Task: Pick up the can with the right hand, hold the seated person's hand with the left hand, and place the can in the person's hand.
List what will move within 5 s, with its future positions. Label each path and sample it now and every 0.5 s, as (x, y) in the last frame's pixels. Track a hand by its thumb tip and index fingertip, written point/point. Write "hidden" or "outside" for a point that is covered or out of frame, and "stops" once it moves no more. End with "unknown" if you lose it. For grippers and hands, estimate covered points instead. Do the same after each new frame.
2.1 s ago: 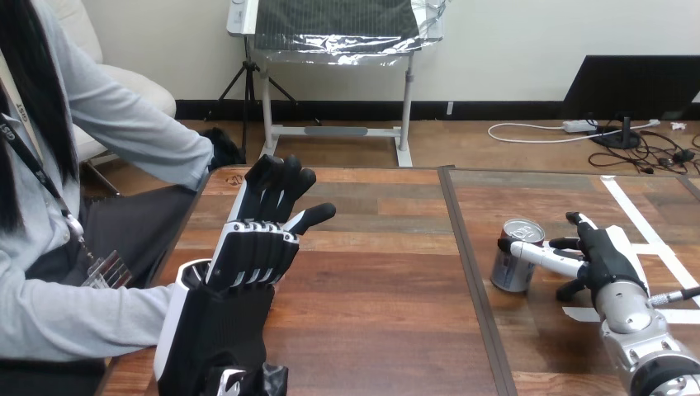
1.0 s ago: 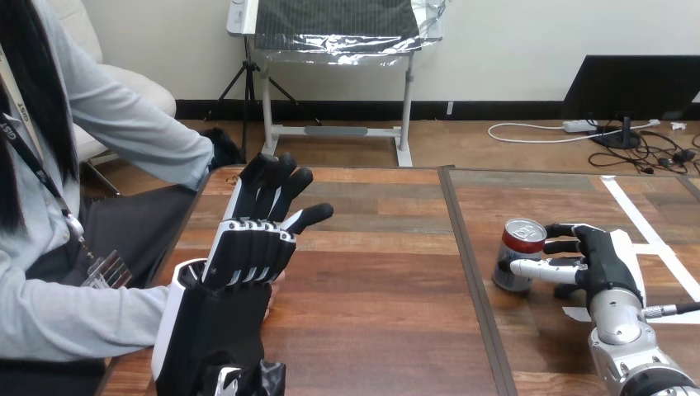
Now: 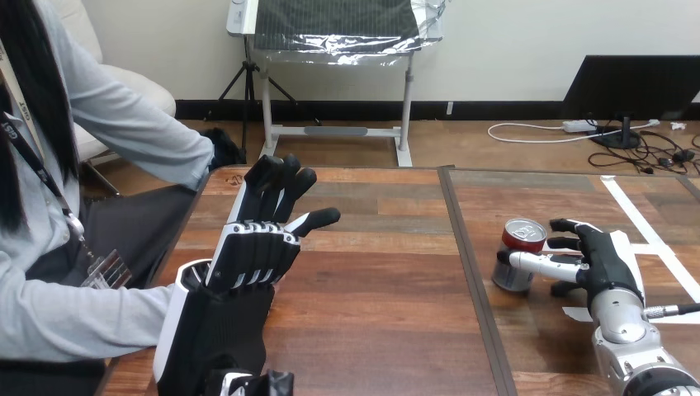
right robot hand: (499, 256)/(551, 224) (499, 246)/(565, 216) (498, 244)/(572, 212) (497, 247)/(571, 212) (497, 246)/(569, 212) (496, 244)/(567, 212) (492, 251)/(554, 215) (489, 259)/(540, 218) (487, 257)/(532, 221) (495, 253)/(536, 222) (498, 251)/(540, 224)

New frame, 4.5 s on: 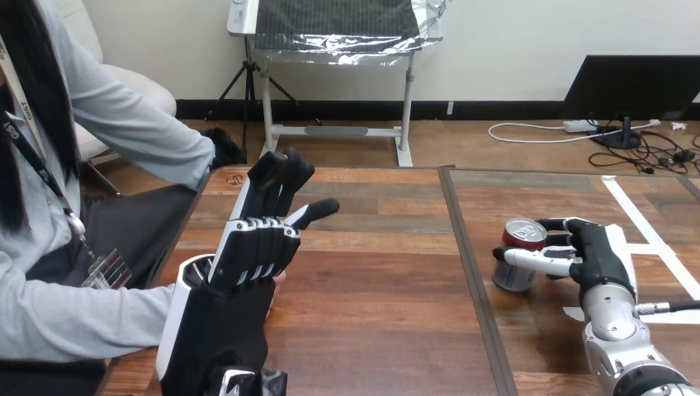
red and silver drink can: (518, 255) (521, 255) (523, 255) (521, 250) (518, 246) (516, 235) (514, 224) (510, 216) (507, 208) (509, 199) (507, 191)
left robot hand: (280, 381)/(272, 156) (284, 381)/(280, 159) (288, 382)/(288, 161) (287, 378)/(284, 159) (286, 374)/(280, 158) (286, 372)/(280, 158) (302, 372)/(297, 162) (338, 370)/(324, 165) (377, 358)/(341, 167) (340, 326)/(315, 168) (307, 308)/(291, 161)
right robot hand: (494, 253)/(536, 222) (498, 251)/(540, 224) (502, 249)/(544, 226) (501, 244)/(543, 222) (500, 238)/(542, 218) (498, 230)/(539, 208) (495, 220)/(537, 196) (492, 213)/(533, 188) (490, 206)/(530, 178) (490, 197)/(530, 168) (489, 189)/(528, 160)
person's hand: (285, 273)/(275, 288) outside outside outside outside outside outside outside (295, 268)/(287, 287) stops

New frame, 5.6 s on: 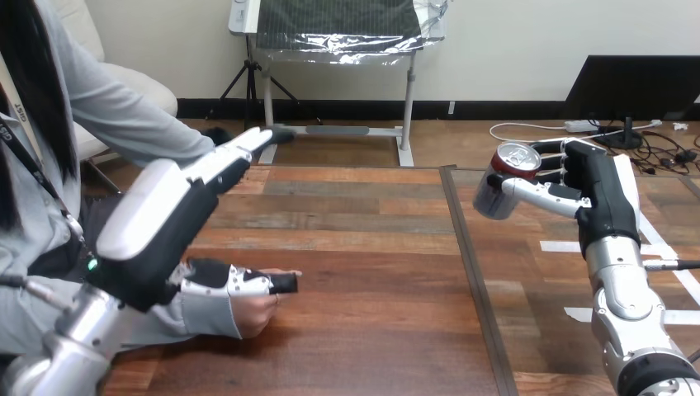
left robot hand: (296, 283)/(292, 133) (281, 285)/(289, 142) (261, 307)/(282, 179) (246, 323)/(271, 207) (233, 338)/(261, 232) (223, 350)/(253, 251) (215, 358)/(246, 266) (215, 351)/(241, 265) (212, 343)/(232, 265) (212, 337)/(226, 267) (217, 339)/(227, 267)
person's hand: (301, 273)/(290, 289) (304, 275)/(293, 290) (306, 276)/(295, 291) (308, 278)/(296, 292) (309, 280)/(297, 294) (311, 281)/(298, 295) (313, 283)/(299, 297) (317, 288)/(303, 299) (322, 291)/(308, 300) (330, 295)/(315, 303) (334, 295)/(317, 305)

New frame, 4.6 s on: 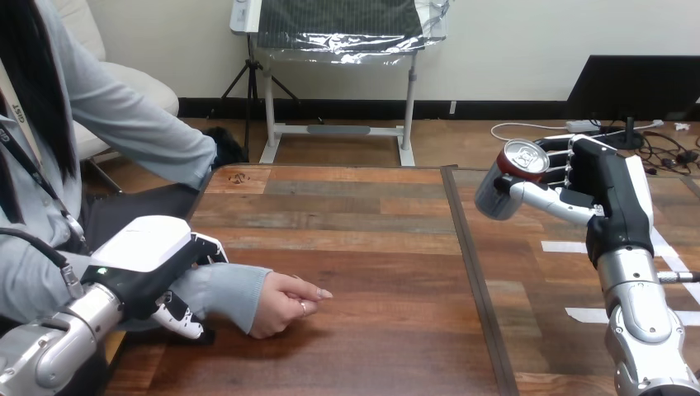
red and silver drink can: (511, 180) (507, 184) (499, 187) (489, 190) (479, 205) (475, 222) (471, 232) (457, 236) (436, 239) (416, 248) (403, 267)
left robot hand: (212, 336)/(225, 268) (219, 340)/(227, 267) (224, 341)/(232, 268) (229, 342)/(235, 270) (231, 346)/(238, 275) (236, 347)/(243, 279) (244, 343)/(249, 275) (258, 333)/(258, 264) (268, 328)/(264, 260) (273, 327)/(267, 259) (276, 325)/(270, 258)
right robot hand: (495, 184)/(534, 144) (491, 187)/(529, 149) (482, 191)/(521, 151) (471, 194)/(511, 154) (464, 207)/(499, 168) (461, 225)/(493, 187) (457, 235)/(487, 198) (442, 240)/(471, 202) (422, 247)/(449, 204) (404, 258)/(426, 211) (393, 279)/(411, 227)
person's hand: (331, 295)/(316, 304) (335, 295)/(317, 305) (336, 296)/(322, 309) (338, 296)/(327, 312) (342, 300)/(334, 317) (346, 310)/(337, 323) (351, 300)/(354, 319) (360, 269)/(383, 316) (362, 252)/(393, 314) (359, 244)/(394, 310) (358, 241)/(392, 309)

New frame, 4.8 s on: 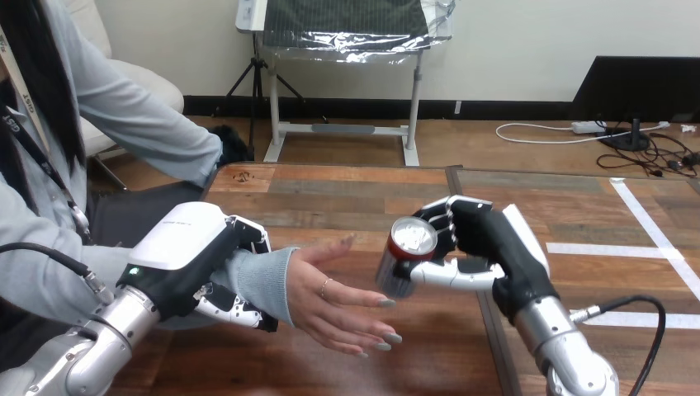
red and silver drink can: (405, 258) (400, 280) (394, 303) (389, 325) (380, 304) (372, 283) (366, 269) (365, 264) (365, 263) (365, 261) (371, 257)
left robot hand: (276, 325)/(269, 257) (277, 326)/(271, 258) (279, 327)/(272, 259) (280, 328)/(273, 260) (289, 329)/(285, 260) (301, 325)/(299, 254) (308, 321)/(305, 250) (309, 320)/(306, 249) (310, 319)/(307, 247) (312, 318)/(308, 245) (314, 314)/(311, 241)
right robot hand: (395, 270)/(413, 219) (390, 292)/(406, 238) (385, 313)/(400, 258) (381, 335)/(393, 278) (370, 318)/(385, 255) (361, 300)/(374, 233) (356, 287)/(367, 221) (354, 282)/(366, 217) (354, 280)/(365, 216) (354, 280)/(363, 213) (352, 283)/(358, 209)
person's hand: (355, 236)/(394, 303) (362, 248)/(390, 318) (369, 260)/(387, 333) (376, 272)/(384, 348) (369, 276)/(378, 361) (367, 269)/(393, 351) (373, 259)/(406, 314) (375, 257)/(404, 303) (375, 255)/(404, 302) (376, 253)/(405, 300) (379, 249)/(408, 296)

